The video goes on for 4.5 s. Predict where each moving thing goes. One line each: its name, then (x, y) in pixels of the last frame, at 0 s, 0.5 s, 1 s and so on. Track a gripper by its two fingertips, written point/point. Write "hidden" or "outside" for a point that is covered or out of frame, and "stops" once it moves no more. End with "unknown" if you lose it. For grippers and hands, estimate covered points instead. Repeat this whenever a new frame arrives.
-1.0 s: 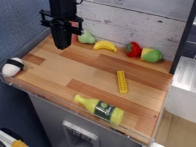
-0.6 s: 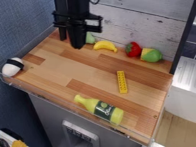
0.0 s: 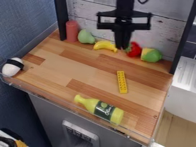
black robot gripper: (120, 49)/(124, 49) (131, 68)/(136, 68) (129, 85)/(140, 86) (129, 98)/(142, 99) (132, 97)/(138, 98) (135, 92)/(138, 93) (142, 74)/(145, 75) (143, 53)/(147, 54) (116, 32)/(120, 33) (89, 15)/(92, 16)

